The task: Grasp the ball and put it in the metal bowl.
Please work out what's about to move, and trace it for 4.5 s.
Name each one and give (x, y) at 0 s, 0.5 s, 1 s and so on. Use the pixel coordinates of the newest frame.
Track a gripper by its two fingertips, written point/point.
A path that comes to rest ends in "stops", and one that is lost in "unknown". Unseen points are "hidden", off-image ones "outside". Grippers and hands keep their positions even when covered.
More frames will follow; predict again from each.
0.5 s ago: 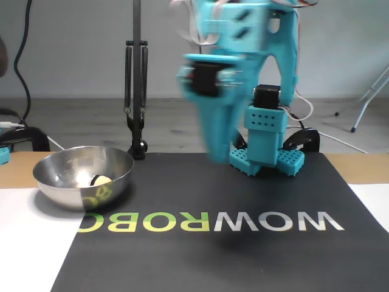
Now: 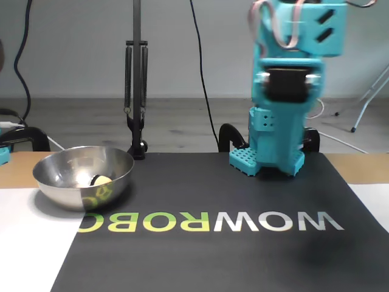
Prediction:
gripper: (287, 171)/(287, 171) (304, 189)/(304, 189) (304, 176)/(303, 175) (309, 163)/(309, 162) (311, 154)/(311, 154) (304, 173)/(304, 173) (298, 189)/(298, 189) stops

